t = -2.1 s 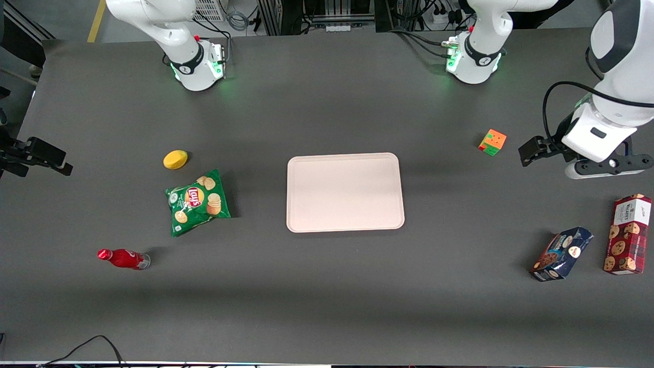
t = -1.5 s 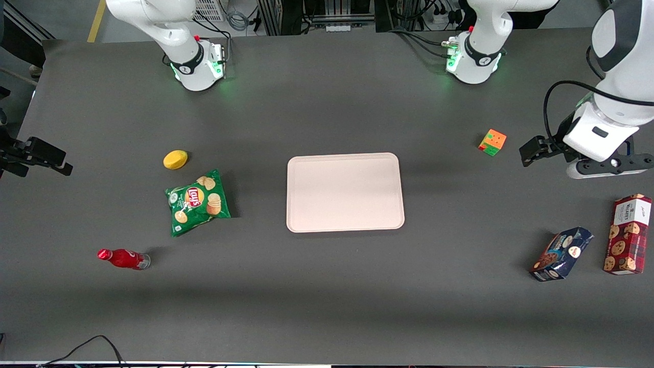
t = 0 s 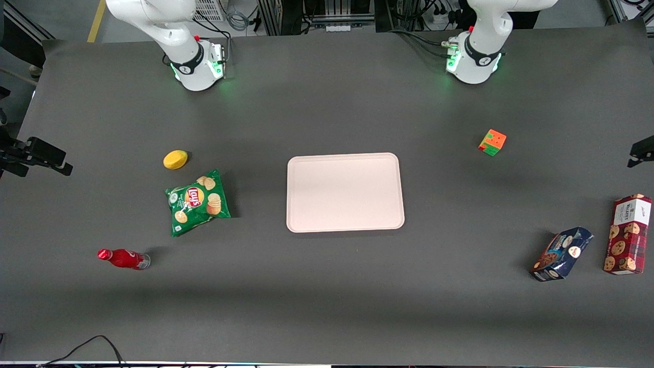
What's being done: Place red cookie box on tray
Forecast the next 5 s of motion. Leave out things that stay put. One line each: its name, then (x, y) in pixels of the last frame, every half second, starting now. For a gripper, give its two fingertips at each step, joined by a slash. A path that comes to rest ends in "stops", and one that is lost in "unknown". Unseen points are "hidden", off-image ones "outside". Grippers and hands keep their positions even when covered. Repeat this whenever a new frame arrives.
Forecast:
red cookie box: (627, 234) (627, 234) (627, 234) (627, 234) (627, 234) (627, 234) (632, 236) (645, 242) (653, 262) hidden hidden
gripper: (631, 165)/outside (633, 185)/outside (635, 201)/outside (634, 217)/outside (623, 223)/outside (612, 225)/(644, 239) (617, 229)/(632, 236) (627, 239)/(635, 243) outside outside (619, 199)/(630, 201)

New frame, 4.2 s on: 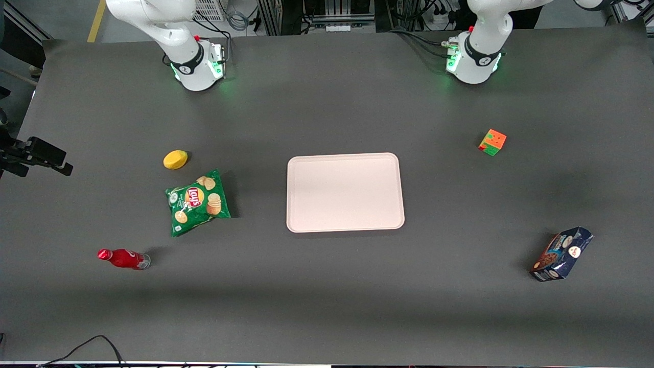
red cookie box: hidden hidden hidden (508, 189) (452, 180) (399, 173) (398, 191) (391, 191) (386, 188) stops
gripper: outside outside (574, 197)/(585, 197) (483, 193)/(493, 191) (427, 183)/(436, 182) (391, 174)/(400, 173) (391, 189)/(399, 188) (384, 190)/(392, 190) (377, 186)/(384, 186) (374, 185)/(387, 185) (369, 185)/(396, 184)

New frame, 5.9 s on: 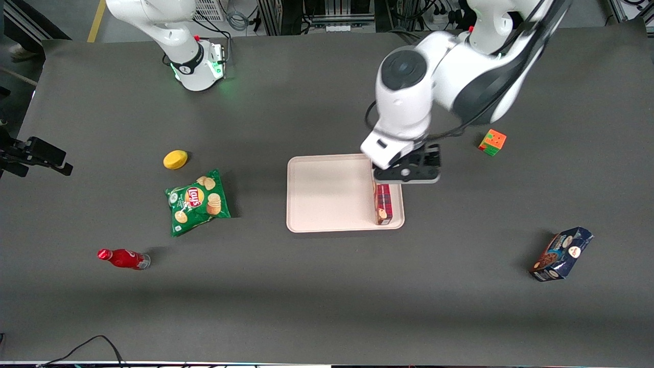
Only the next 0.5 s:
gripper: (388, 173)/(424, 172) (506, 170)/(550, 175)

